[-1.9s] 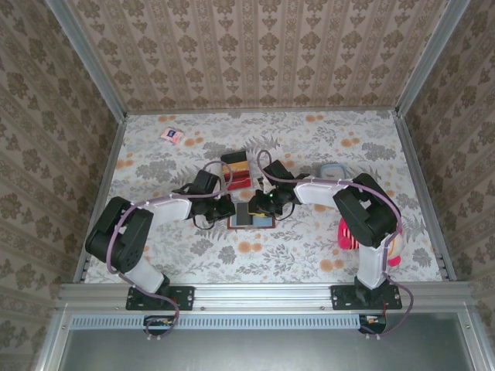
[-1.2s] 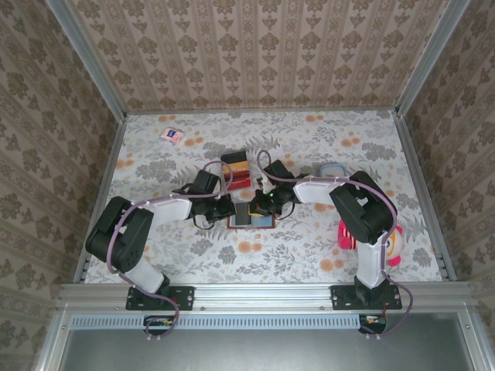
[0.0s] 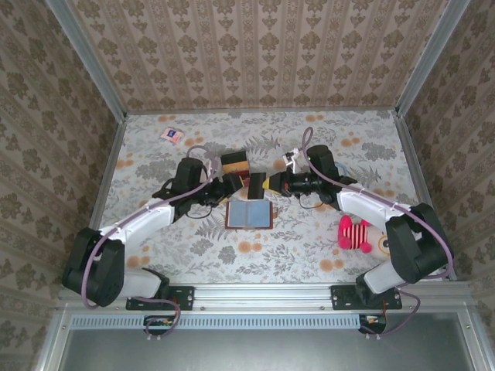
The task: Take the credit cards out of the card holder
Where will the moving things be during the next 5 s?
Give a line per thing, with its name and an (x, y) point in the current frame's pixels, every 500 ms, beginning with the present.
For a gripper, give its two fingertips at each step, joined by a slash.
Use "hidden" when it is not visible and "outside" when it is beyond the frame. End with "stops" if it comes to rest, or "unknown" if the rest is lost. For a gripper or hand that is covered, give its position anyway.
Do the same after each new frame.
black credit card: (257, 186) (253, 179) (246, 170) (226, 161) (232, 154) stops
robot's left gripper: (230, 194)/(243, 185) (243, 178)/(247, 172) (243, 167)/(243, 167) (220, 157)/(220, 157) (230, 153)/(230, 153) (236, 151)/(236, 151) (233, 156)/(233, 156) (232, 154)/(233, 159) (228, 139)/(233, 149) (195, 147)/(215, 153) (187, 182)/(204, 174)
robot's right gripper: (263, 186)/(264, 186) (258, 175)/(258, 175) (257, 172)/(260, 177) (269, 171)/(285, 182) (279, 173)/(296, 184) (278, 174)/(296, 185) (277, 174)/(294, 185) (275, 176)/(292, 186) (271, 179)/(288, 189) (242, 199)/(260, 200) (244, 214)/(260, 212)

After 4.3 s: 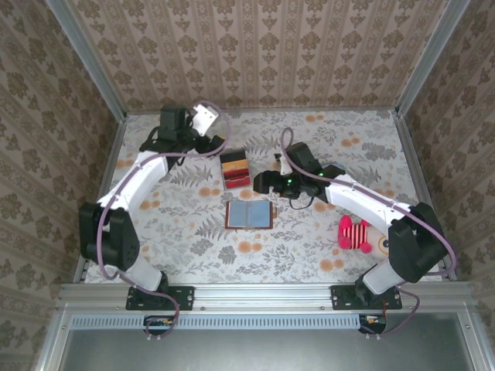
robot's left gripper: (207, 126)/(223, 139) (184, 176)/(205, 172) (201, 195)/(213, 187) (227, 213)/(231, 210) (227, 217)/(231, 215) (230, 217)/(231, 216) (238, 213)/(239, 213) (231, 215)/(234, 214) (229, 217)/(234, 216) (233, 217)/(233, 217) (238, 212)/(240, 211)
robot's right gripper: (255, 187)/(274, 191) (237, 211)/(255, 209) (247, 215)/(262, 212) (248, 215)/(263, 212) (250, 214)/(262, 212) stops

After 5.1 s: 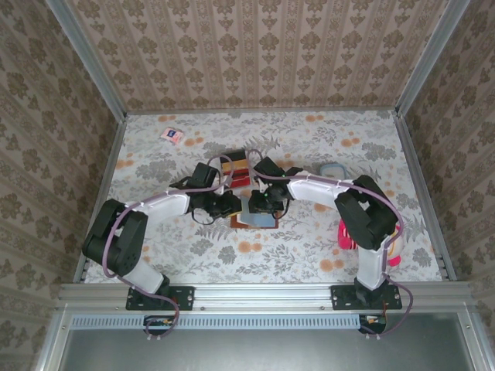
robot's left gripper: (240, 211)/(242, 210) (248, 208)/(252, 206) (253, 209)/(259, 206) (233, 213)/(240, 209) (235, 214)/(240, 211) (239, 212)/(241, 211) (249, 209)/(251, 207) (257, 208)/(262, 205) (261, 207)/(267, 204) (259, 208)/(267, 204) (244, 203)/(255, 201)
robot's right gripper: (252, 211)/(259, 211) (257, 202)/(266, 203) (265, 198)/(275, 201) (256, 208)/(266, 209) (257, 211)/(267, 213) (257, 211)/(267, 213) (259, 205)/(270, 207) (267, 198)/(278, 202) (270, 196)/(281, 201) stops

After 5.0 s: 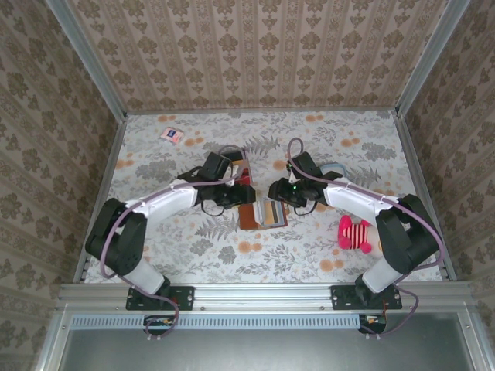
robot's left gripper: (243, 203)/(254, 200) (239, 198)/(249, 195) (241, 199)/(248, 197) (251, 202)/(254, 201) (265, 207)/(268, 206) (258, 215)/(263, 213) stops
robot's right gripper: (270, 196)/(281, 200) (257, 208)/(262, 209) (252, 213)/(256, 214) (263, 198)/(266, 199) (272, 203)/(274, 203) (274, 206)/(276, 207) (275, 207)/(277, 207) (277, 206)/(281, 207) (276, 207)/(279, 208) stops

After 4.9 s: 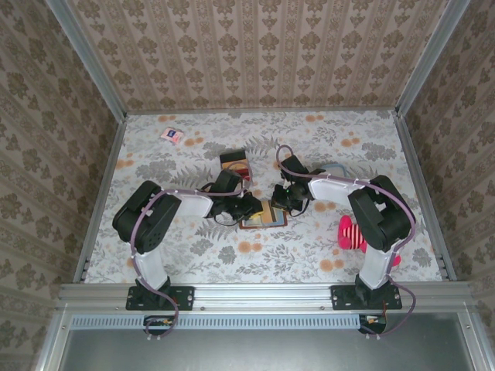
gold credit card: (268, 212) (268, 211) (267, 210) (265, 211) (259, 211) (243, 206) (227, 179) (232, 156) (234, 156) (234, 162) (234, 164)
robot's left gripper: (261, 213)/(263, 211) (261, 213)/(262, 212) (260, 211)/(261, 211) (258, 210)/(258, 210) (253, 211)/(253, 211) (236, 209)/(236, 209) (220, 182)/(220, 182) (223, 152)/(223, 152) (230, 158)/(230, 158) (230, 161)/(230, 161) (232, 159)/(233, 164)
robot's right gripper: (273, 207)/(276, 208) (273, 207)/(276, 207) (274, 207)/(276, 207) (272, 206)/(275, 207) (272, 206)/(275, 207) (270, 205)/(274, 206) (259, 178)/(273, 181) (272, 179)/(295, 186) (280, 182)/(303, 189) stops

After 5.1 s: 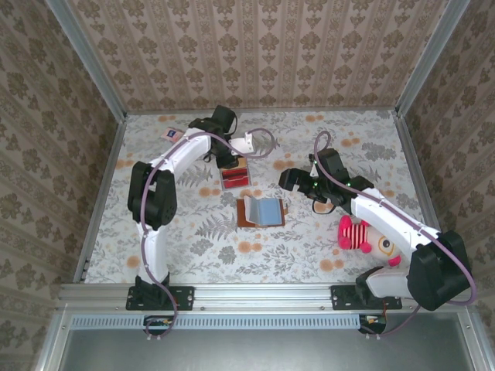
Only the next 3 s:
robot's left gripper: (232, 158)/(234, 164) (203, 124)/(217, 140) (130, 161)/(160, 158) (128, 190)/(156, 182) (143, 184)/(171, 182) (149, 180)/(175, 179) (149, 178)/(175, 177)
robot's right gripper: (283, 181)/(306, 189) (294, 166)/(320, 172) (344, 153)/(373, 163) (344, 174)/(372, 179) (335, 173)/(362, 175) stops

